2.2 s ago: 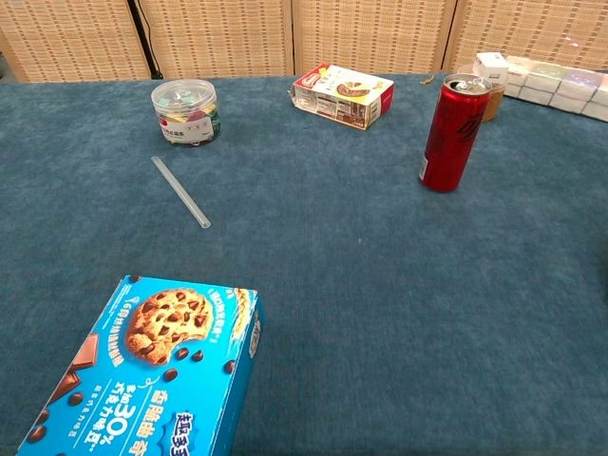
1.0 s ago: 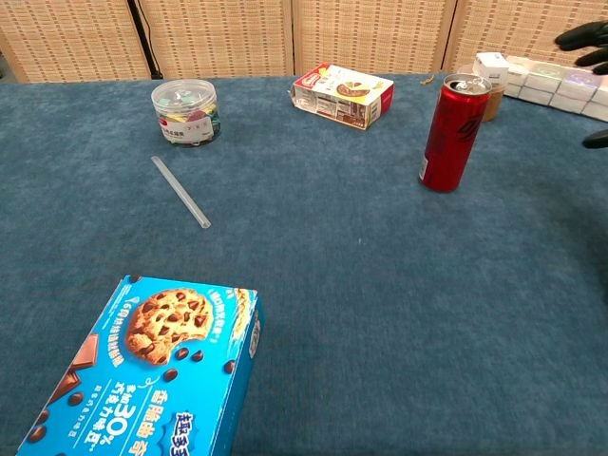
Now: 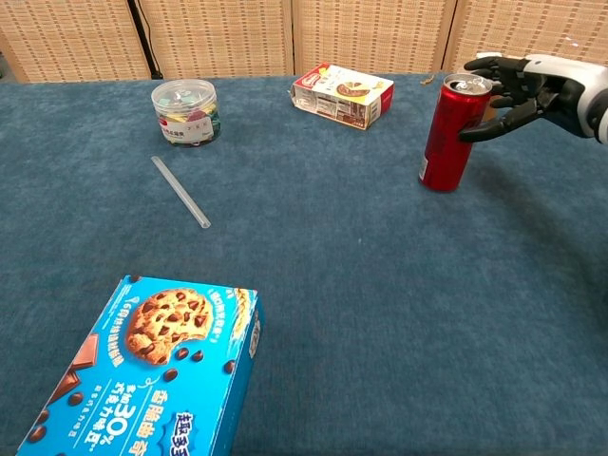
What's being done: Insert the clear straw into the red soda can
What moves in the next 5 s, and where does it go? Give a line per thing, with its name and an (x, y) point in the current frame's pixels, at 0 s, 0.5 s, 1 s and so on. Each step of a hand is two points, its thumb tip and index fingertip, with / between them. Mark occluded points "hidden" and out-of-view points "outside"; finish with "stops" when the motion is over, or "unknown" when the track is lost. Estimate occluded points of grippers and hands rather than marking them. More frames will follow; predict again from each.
red soda can: (453, 134) (453, 134) (452, 131) (432, 132) (354, 151) (263, 174) (269, 175) (273, 177) (265, 183) (247, 193) (241, 199)
right robot hand: (460, 136)/(465, 66) (447, 128)/(458, 75) (443, 125)/(460, 76) (422, 124)/(440, 74) (341, 148)/(355, 88) (247, 178)/(255, 106) (254, 182)/(259, 110) (256, 181)/(265, 111) (249, 187)/(258, 116) (229, 197)/(242, 126) (220, 203)/(232, 131)

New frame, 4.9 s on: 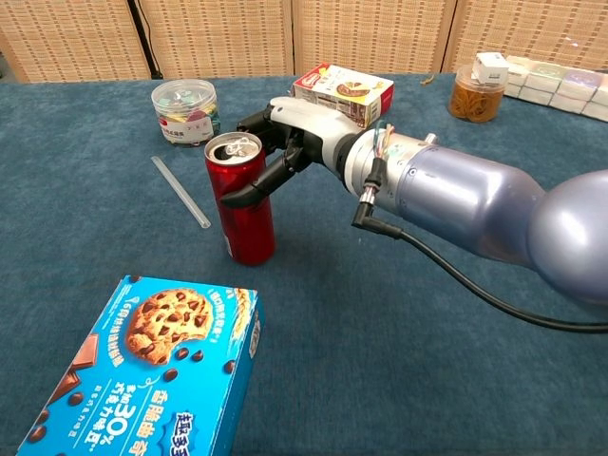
left robot hand: outside outside outside outside outside (128, 204)/(182, 147) (159, 214)/(197, 176) (185, 224)/(209, 200) (193, 226)/(211, 208) (199, 223)/(208, 214) (189, 215)/(197, 205)
right robot hand: (221, 200)/(237, 130) (218, 208)/(220, 133) (285, 183)/(254, 92) (416, 158)/(358, 32) outside outside outside outside outside outside outside

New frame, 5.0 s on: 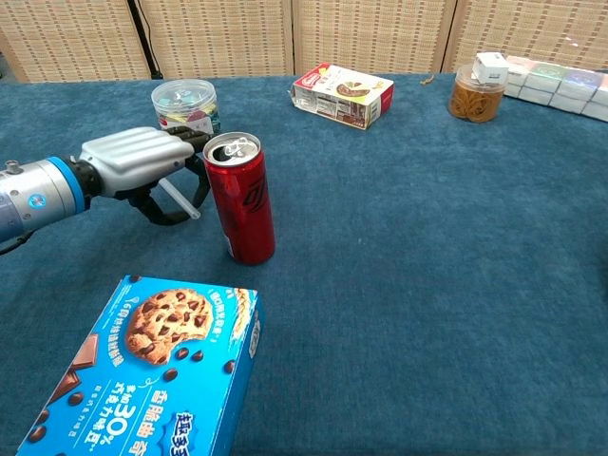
clear straw: (171, 189) (151, 138) (113, 69) (106, 42) (139, 48) (163, 54) (167, 59) (166, 63) (173, 69) (179, 78) (184, 84)
left robot hand: (188, 215)/(196, 204) (157, 150)/(162, 137) (124, 92)/(127, 76) outside outside outside outside outside outside (125, 1)/(143, 0) (138, 10)/(154, 3)

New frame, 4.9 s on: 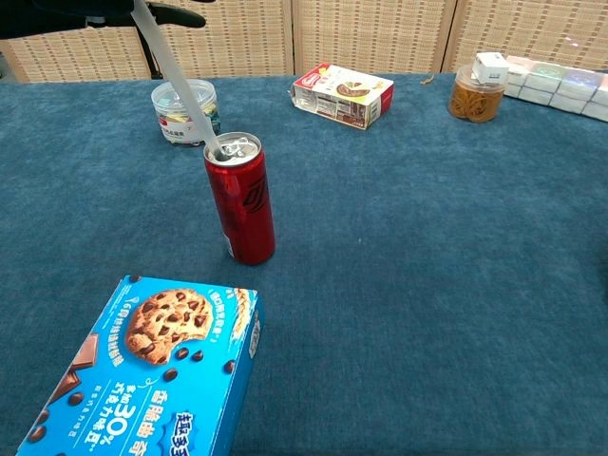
clear straw: (182, 83) (190, 91) (197, 100) (211, 123) (219, 129) (219, 129) (219, 129) (219, 129) (219, 130) (219, 140) (225, 164)
left robot hand: (133, 6)/(150, 0) (158, 29)/(168, 14) (177, 51)/(184, 33) (200, 82)/(207, 66) (202, 87)/(253, 55) (152, 36)/(209, 4) (136, 16)/(195, 0) (209, 10)/(242, 0) (236, 36)/(255, 0) (240, 58)/(251, 0) (240, 78)/(242, 2)

